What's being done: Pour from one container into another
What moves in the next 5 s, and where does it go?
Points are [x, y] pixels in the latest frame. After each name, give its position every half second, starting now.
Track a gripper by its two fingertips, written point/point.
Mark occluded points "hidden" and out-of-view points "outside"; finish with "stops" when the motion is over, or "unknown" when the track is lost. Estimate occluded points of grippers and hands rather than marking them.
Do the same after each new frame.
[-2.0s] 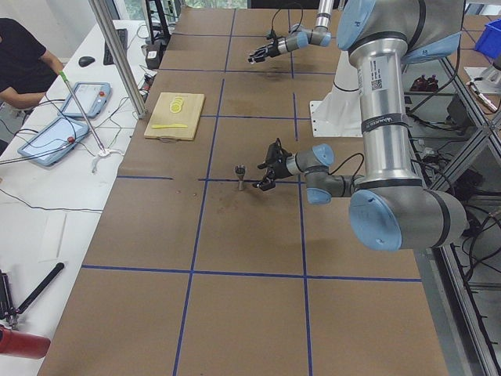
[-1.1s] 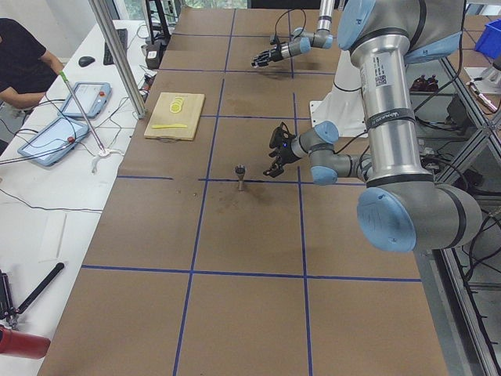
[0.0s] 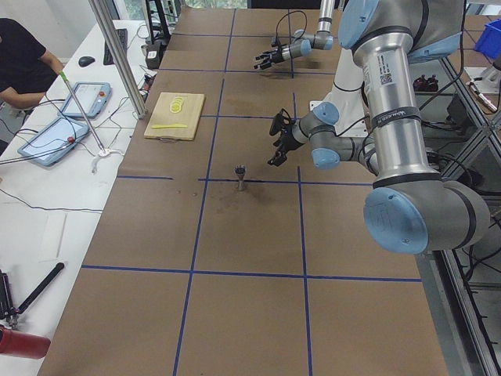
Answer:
robot's left gripper: [269, 164]/[275, 147] [269, 162]/[274, 146] [269, 162]/[274, 145] [269, 162]/[274, 146] [269, 163]/[274, 146] [269, 159]/[275, 142] [270, 150]/[276, 134] [268, 148]/[275, 132] [250, 146]/[261, 132] [223, 166]/[239, 153] [199, 214]/[217, 196]
robot's right gripper: [254, 68]/[255, 60] [254, 68]/[256, 61] [258, 69]/[259, 61] [266, 64]/[266, 56] [273, 59]/[271, 50] [274, 51]/[273, 41] [274, 45]/[273, 34] [274, 37]/[272, 24] [271, 29]/[267, 17] [259, 21]/[255, 10] [253, 10]/[249, 1]

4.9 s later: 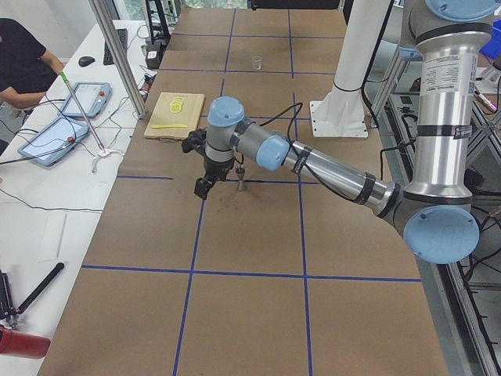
robot's left gripper: [201, 207]/[219, 190] [200, 251]/[215, 226] [211, 271]/[219, 243] [212, 286]/[216, 256] [213, 292]/[217, 262] [213, 290]/[217, 261] [213, 289]/[217, 261] [214, 290]/[217, 261] [213, 290]/[217, 261] [212, 289]/[216, 260] [209, 283]/[215, 255]

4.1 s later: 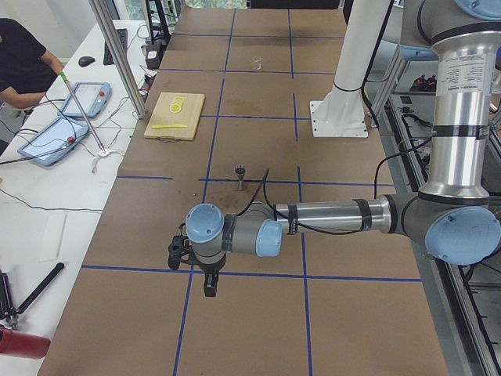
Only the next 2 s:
robot's left gripper: [213, 290]/[217, 261] [212, 288]/[216, 260] [208, 281]/[215, 253] [208, 278]/[215, 251] [207, 276]/[214, 249]

